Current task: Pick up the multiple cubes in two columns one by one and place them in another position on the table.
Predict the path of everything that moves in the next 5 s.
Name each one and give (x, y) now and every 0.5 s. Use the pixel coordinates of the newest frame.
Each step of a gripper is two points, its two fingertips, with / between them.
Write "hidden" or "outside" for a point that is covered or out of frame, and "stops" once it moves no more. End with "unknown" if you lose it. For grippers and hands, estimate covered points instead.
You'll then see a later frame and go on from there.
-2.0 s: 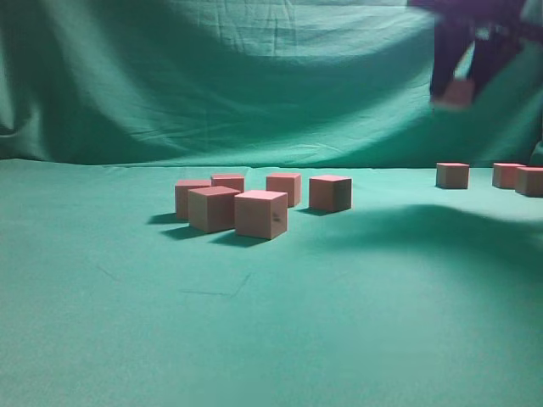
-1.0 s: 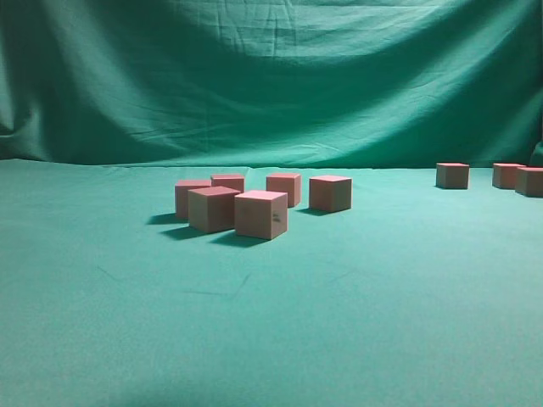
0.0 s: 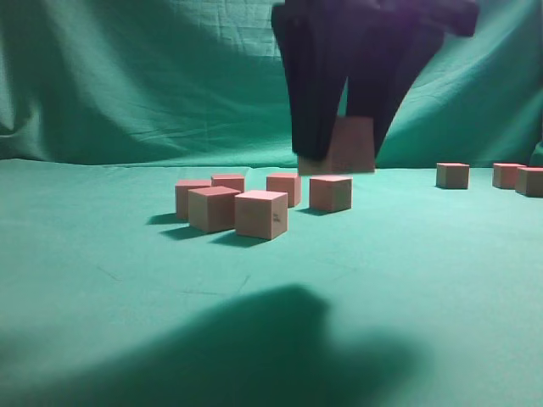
pink cube: (337, 146) (328, 174) (320, 202) (314, 217) (316, 216) (323, 218) (321, 221) (317, 221) (319, 220) (319, 220) (319, 227)
black robot gripper: (312, 158)/(370, 154) (305, 187)/(360, 181) (298, 216)/(349, 207) (294, 232)/(344, 222) (295, 230)/(344, 221) (302, 232)/(352, 222) (300, 236)/(351, 226) (295, 235)/(347, 226) (298, 236)/(349, 226) (298, 236)/(349, 226) (293, 237)/(353, 226)

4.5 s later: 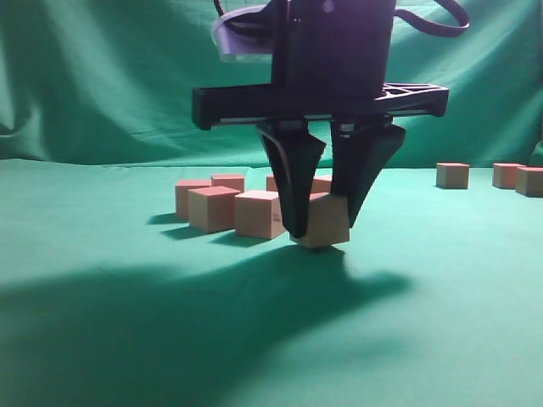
pink cube: (532, 181) (532, 181) (532, 181) (532, 181) (532, 181) (532, 181) (532, 181) (532, 181) (536, 174) (535, 92) hidden
black robot gripper: (298, 236)/(349, 226) (293, 237)/(354, 226) (257, 239)/(381, 217) outside outside outside (522, 163)/(541, 163) (498, 189)/(541, 188) (520, 185)/(541, 183) (513, 104)/(541, 102) outside

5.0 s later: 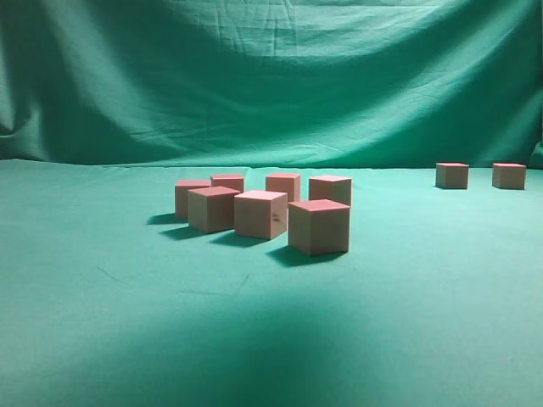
pink cube: hidden hidden (268, 19) (284, 56) (300, 94) (342, 171) (313, 218) (312, 224) (316, 223) stops
black robot gripper: outside outside (216, 41)/(310, 38) (237, 84)/(319, 78) (257, 128)/(329, 119) (309, 205)/(359, 185) (279, 248)/(329, 227) (283, 255)/(329, 232) (288, 254)/(333, 231) stops

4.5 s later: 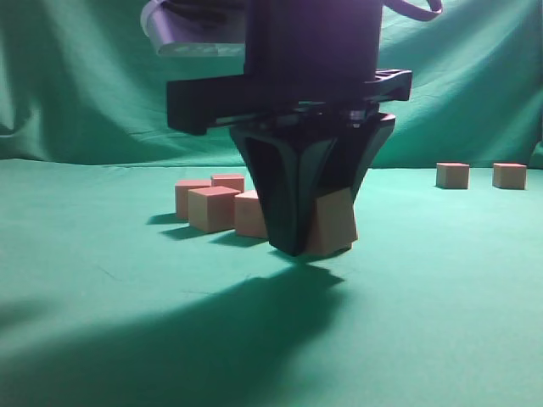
pink cube: (321, 222) (319, 222) (318, 221) (318, 226) (321, 236) (323, 246) stops
black robot gripper: (292, 254)/(338, 231) (291, 253)/(336, 230) (290, 253)/(335, 230) (286, 256)/(337, 231) (280, 265)/(343, 234) (273, 273)/(350, 237) outside outside outside outside (426, 128)/(485, 128)

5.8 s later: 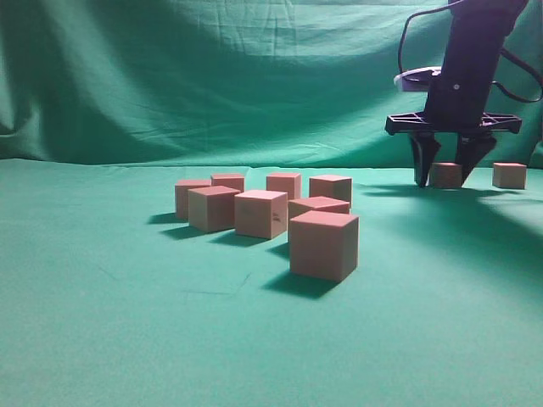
pink cube: (445, 176) (443, 137) hidden hidden (165, 124) (158, 167) (196, 196) (206, 218) (207, 239) (211, 250) (216, 248)
black robot gripper: (422, 186)/(462, 184) (427, 147)/(457, 144) outside outside (141, 152)/(193, 141) (132, 197)/(188, 179) (175, 230)/(219, 207) (187, 252)/(227, 226) (191, 273)/(228, 243) (196, 284)/(232, 251) (201, 281)/(237, 249)

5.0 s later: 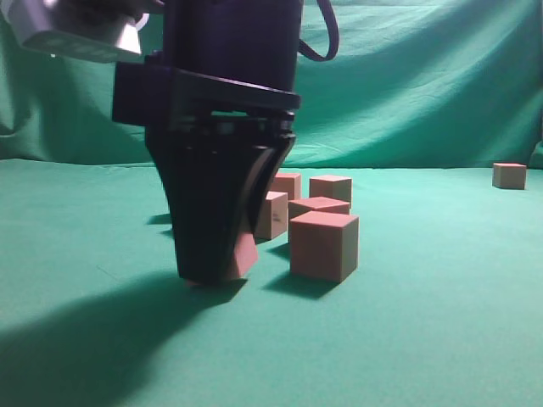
pink cube: (509, 176) (509, 176) (509, 176) (509, 176) (509, 176) (509, 176) (509, 176) (509, 176) (509, 176) (508, 172) (506, 157)
black robot gripper: (202, 282)/(238, 249) (194, 281)/(231, 248) (195, 281)/(232, 248) (172, 292)/(244, 238) (199, 46)/(249, 33) outside outside outside (496, 146)/(541, 147) (479, 179)/(532, 181) (487, 164)/(524, 164)

